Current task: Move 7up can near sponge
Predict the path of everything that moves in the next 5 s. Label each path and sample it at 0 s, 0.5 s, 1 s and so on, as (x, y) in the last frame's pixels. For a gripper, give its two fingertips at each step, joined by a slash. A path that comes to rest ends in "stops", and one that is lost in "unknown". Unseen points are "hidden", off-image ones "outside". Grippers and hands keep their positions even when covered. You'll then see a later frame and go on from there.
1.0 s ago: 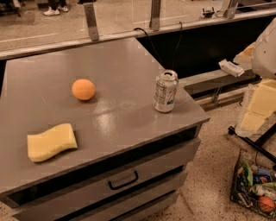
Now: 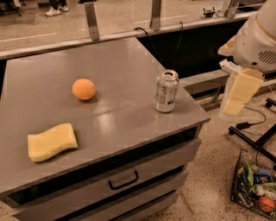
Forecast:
silver 7up can: (166, 91) (166, 91) (166, 91) (166, 91) (166, 91) (165, 91) (164, 92) (161, 89) (152, 79) (138, 80) (121, 84)
robot gripper with yellow fingers: (226, 116)/(219, 52) (204, 109)/(200, 50) (185, 104)/(182, 51) (172, 108)/(170, 60) (160, 109)/(158, 73) (158, 106)/(157, 74) (156, 103)/(156, 76) (152, 97)/(153, 72) (142, 86)/(143, 60) (128, 87)/(128, 59) (111, 92)/(110, 63)

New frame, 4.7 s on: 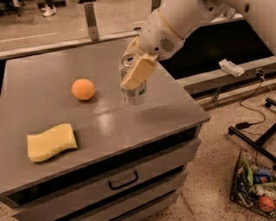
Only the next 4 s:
silver 7up can: (133, 80) (114, 86) (103, 95) (96, 103) (91, 107) (87, 114) (87, 118) (89, 120) (89, 120)
robot gripper with yellow fingers: (123, 87)/(123, 59) (104, 94)/(103, 65) (92, 103)/(91, 73) (85, 111)/(85, 81) (80, 115)/(79, 85) (77, 124)/(72, 93) (82, 133)/(72, 87) (93, 138)/(79, 77) (106, 133)/(93, 73)

